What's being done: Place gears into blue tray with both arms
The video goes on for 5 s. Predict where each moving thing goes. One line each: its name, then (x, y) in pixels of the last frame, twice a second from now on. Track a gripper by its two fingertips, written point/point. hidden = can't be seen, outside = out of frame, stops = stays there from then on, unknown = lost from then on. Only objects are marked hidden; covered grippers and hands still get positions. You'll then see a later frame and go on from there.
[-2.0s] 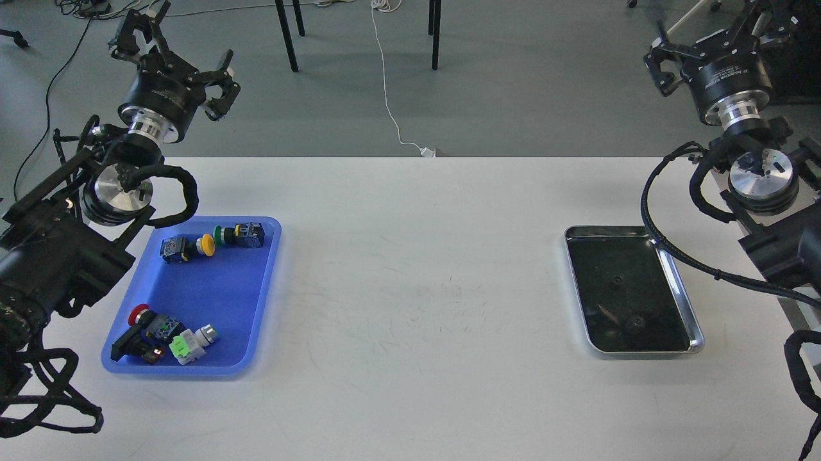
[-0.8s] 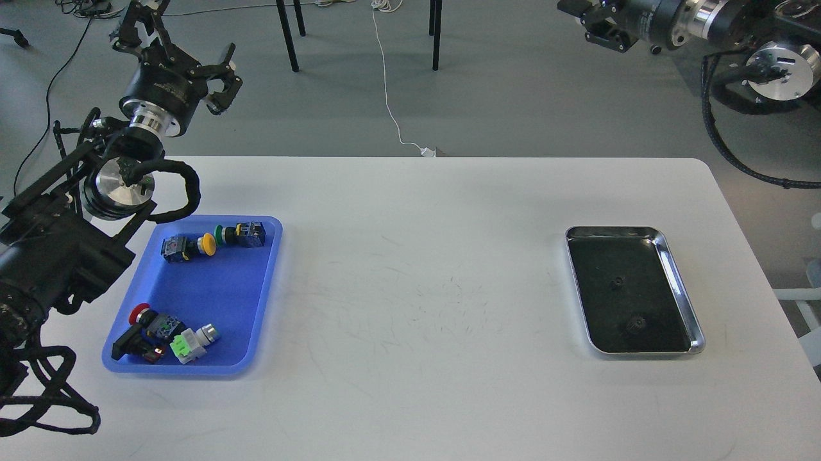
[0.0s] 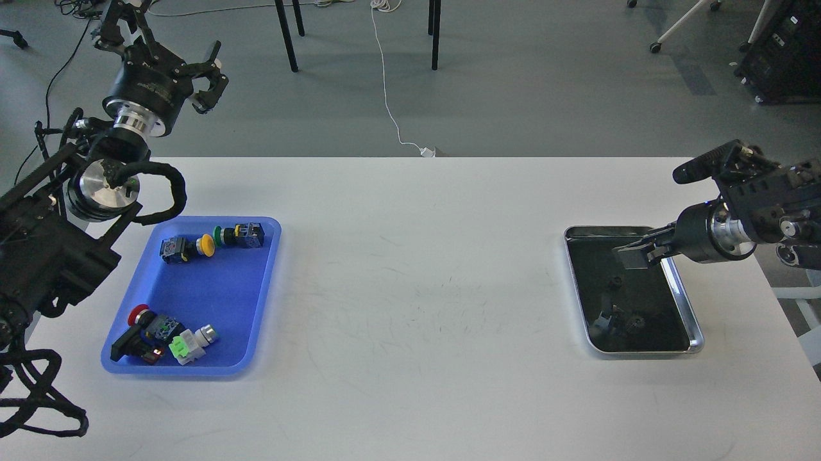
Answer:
small black gear: (618, 280) (618, 280) (618, 280) (618, 280) (618, 280) (614, 286) (611, 291) (604, 269) (540, 256) (454, 285) (418, 300)
robot's left gripper: outside/(212, 43) outside/(206, 44) outside/(199, 41) outside/(187, 40) outside/(181, 39) outside/(174, 37) outside/(167, 37) stops
robot's right gripper: (618, 258)/(649, 242) (612, 281)/(640, 265) (597, 286)/(619, 275) (602, 282)/(607, 279) (603, 277)/(623, 268) (596, 288)/(621, 276) (601, 296)/(618, 287) (605, 281)/(613, 277) (497, 259)/(504, 255) (404, 295)/(412, 290) (408, 301)/(428, 290)

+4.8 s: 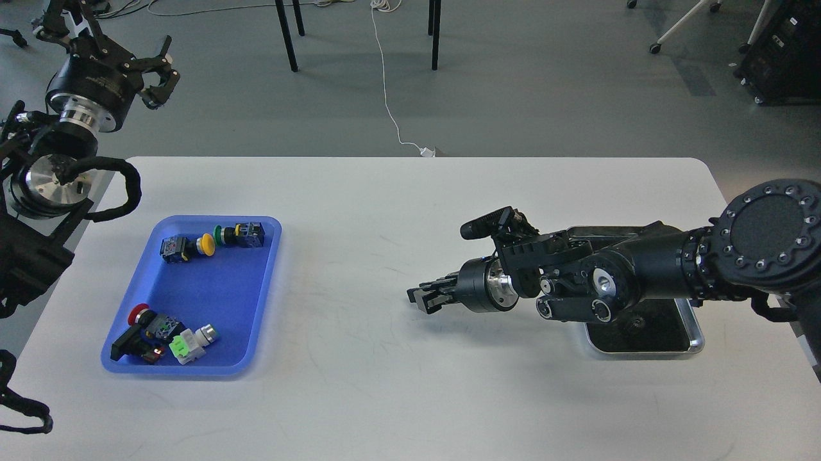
small black gear: (418, 298) (418, 302) (418, 303) (418, 303) (418, 303) (418, 303) (411, 298) (255, 262) (195, 281) stops
robot's left gripper: outside/(161, 38) (126, 2)/(185, 51) (313, 20)/(316, 74) (459, 192)/(422, 182) (443, 321)/(420, 285) (433, 311)/(424, 298) (410, 290)/(404, 283) (234, 236)/(225, 232) (211, 279)/(184, 267) (235, 137)/(208, 147) outside/(265, 54)
robot's right gripper: (408, 299)/(425, 290) (402, 246)/(439, 237) (571, 70)/(578, 112) (720, 82)/(673, 134) (733, 94)/(677, 143) (736, 90)/(679, 139) (745, 84)/(686, 133) (756, 76)/(695, 126) (766, 73)/(704, 124) (800, 70)/(751, 128) (784, 14)/(767, 72)

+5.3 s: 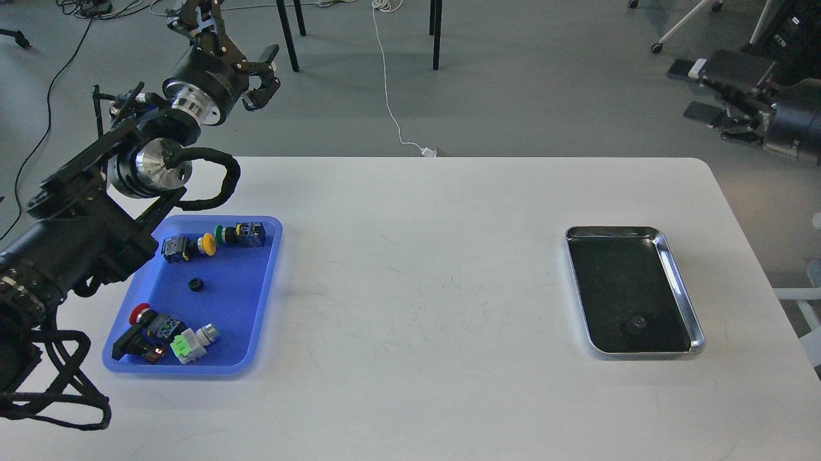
small black gear: (636, 323) (636, 323) (636, 323) (636, 322) (637, 319) (637, 316) (593, 285) (476, 281) (420, 298) (428, 303) (428, 303)
robot's left gripper: outside/(274, 48) (226, 9)/(273, 58) (226, 18)/(273, 66) (224, 22)/(271, 70) (217, 20)/(264, 69) (214, 20)/(261, 68) (212, 20)/(259, 68) (221, 23)/(267, 72) (218, 20)/(264, 69) (221, 12)/(266, 64) (391, 15)/(386, 67)
robot's right gripper: (652, 94)/(674, 124) (608, 296)/(643, 279) (617, 324)/(641, 310) (613, 334)/(626, 326) (635, 335)/(648, 326) (640, 332)/(647, 327) (579, 271)/(586, 267) (444, 281)/(451, 276) (411, 305)/(424, 297) (458, 212)/(491, 214) (659, 70)/(643, 122)

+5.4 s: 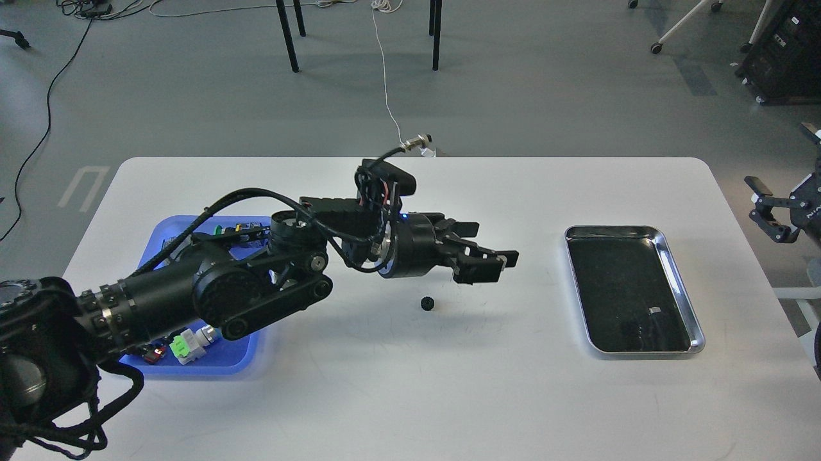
small black gear: (428, 303) (428, 303) (425, 302) (422, 296) (423, 296) (421, 296) (348, 263) (234, 283) (233, 297) stops
robot's left gripper: (515, 257)/(480, 233) (464, 314)/(446, 288) (426, 306)/(412, 286) (433, 303)/(421, 285) (436, 306)/(425, 289) (435, 304)/(430, 297) (345, 258)/(340, 251) (237, 288)/(227, 279) (251, 278)/(216, 256) (221, 32)/(234, 85) (171, 15)/(225, 60)
robot's right gripper: (802, 130)/(753, 178) outside/(794, 244) outside/(795, 234) outside/(798, 228) outside/(799, 226) outside/(802, 221) outside/(816, 211) outside/(817, 209) outside outside/(817, 140) (801, 13)/(725, 57)

